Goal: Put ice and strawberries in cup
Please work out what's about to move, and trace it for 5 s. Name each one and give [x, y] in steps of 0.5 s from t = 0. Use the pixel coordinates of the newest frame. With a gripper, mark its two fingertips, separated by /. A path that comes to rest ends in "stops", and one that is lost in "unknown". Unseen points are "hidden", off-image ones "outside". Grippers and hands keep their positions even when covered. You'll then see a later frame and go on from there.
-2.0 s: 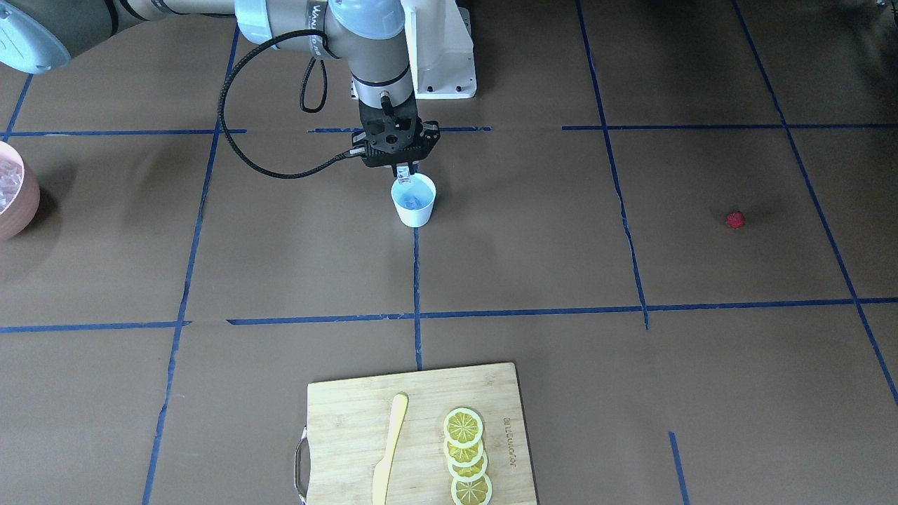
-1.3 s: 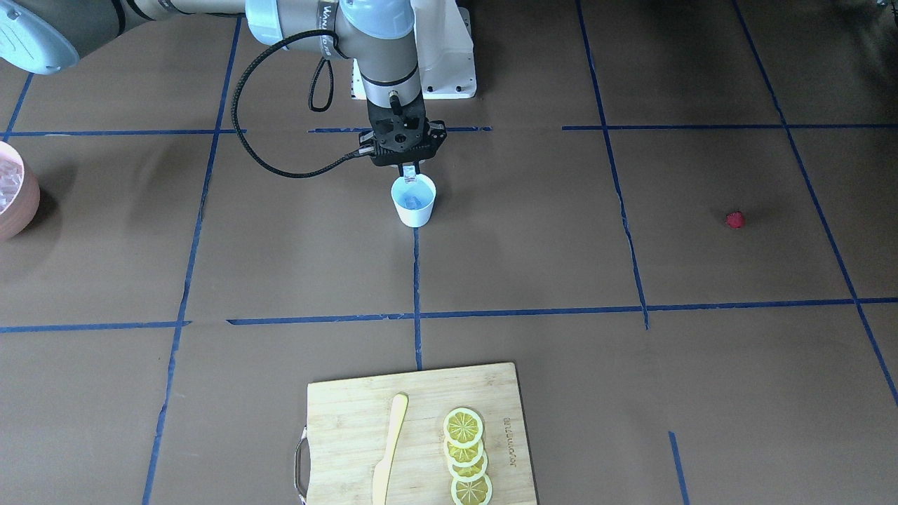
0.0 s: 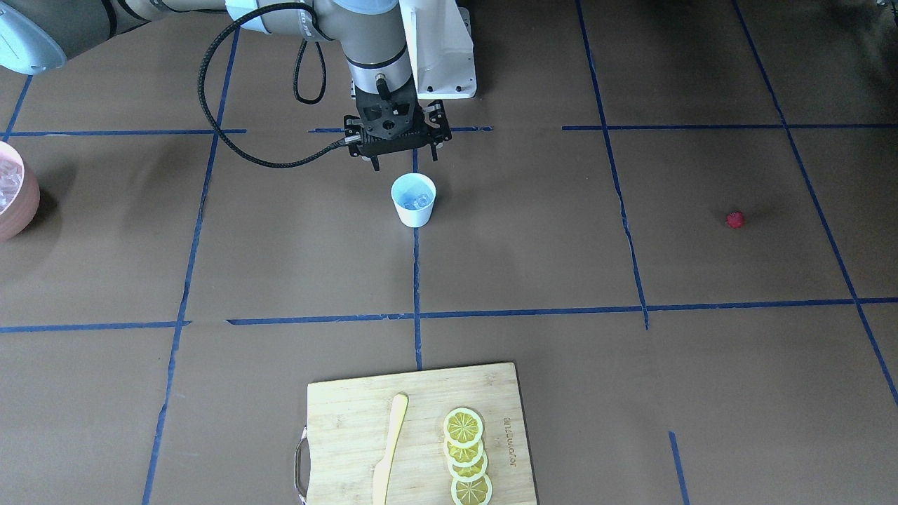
red strawberry: [734, 219] [734, 219] [734, 219] [734, 219] [734, 219] [734, 219] [734, 219] [734, 219] [734, 219] [704, 207] [648, 186]
robot's left gripper: outside outside/[863, 169] [825, 192]/[778, 193] [773, 217]/[730, 220] [759, 225]/[717, 228] [764, 223]/[722, 227] [765, 223]/[724, 227] [762, 224]/[725, 228] [751, 227]/[732, 229] [743, 218]/[728, 219] [704, 188]/[688, 190]
robot's right gripper: [434, 161]/[381, 170] [413, 159]/[356, 167] [308, 171]/[246, 182] [159, 182]/[88, 198] [52, 192]/outside [24, 193]/outside [22, 194]/outside [21, 194]/outside [21, 194]/outside [11, 194]/outside outside

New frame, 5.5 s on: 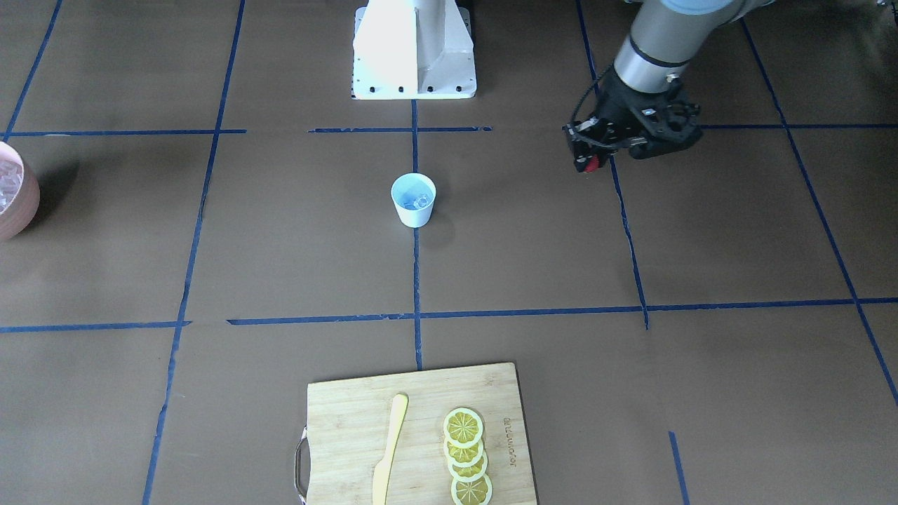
red strawberry: [591, 164] hidden hidden hidden hidden [407, 201] stops
robot's left gripper: [598, 165]/[582, 169] [491, 169]/[474, 173] [450, 176]/[434, 179] [426, 180]/[409, 183] [426, 179]/[404, 183] [442, 173]/[392, 181] [510, 187]/[458, 193] [628, 192]/[570, 194] [779, 203]/[716, 199] [895, 187]/[831, 180] outside

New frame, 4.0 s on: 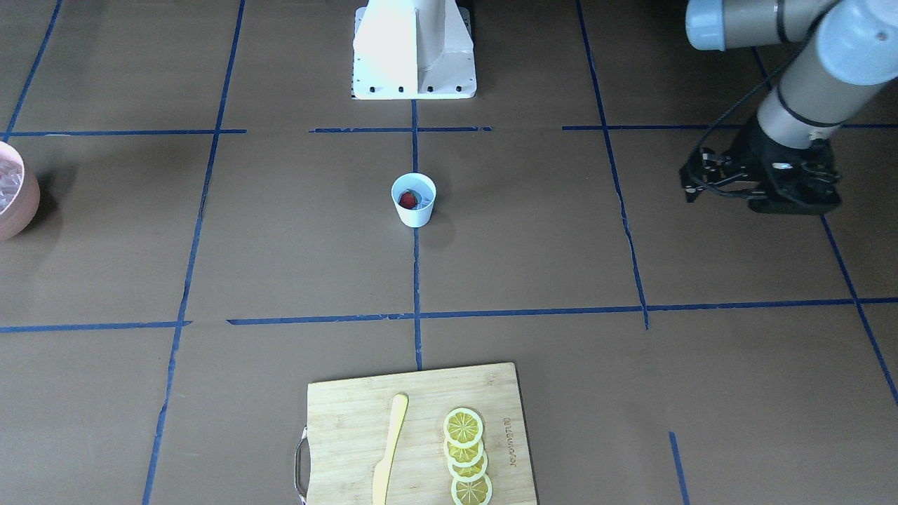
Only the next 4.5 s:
robot's left gripper: [764, 202]/[702, 199] [887, 189]/[822, 183] outside/[896, 174] outside outside outside outside outside outside outside

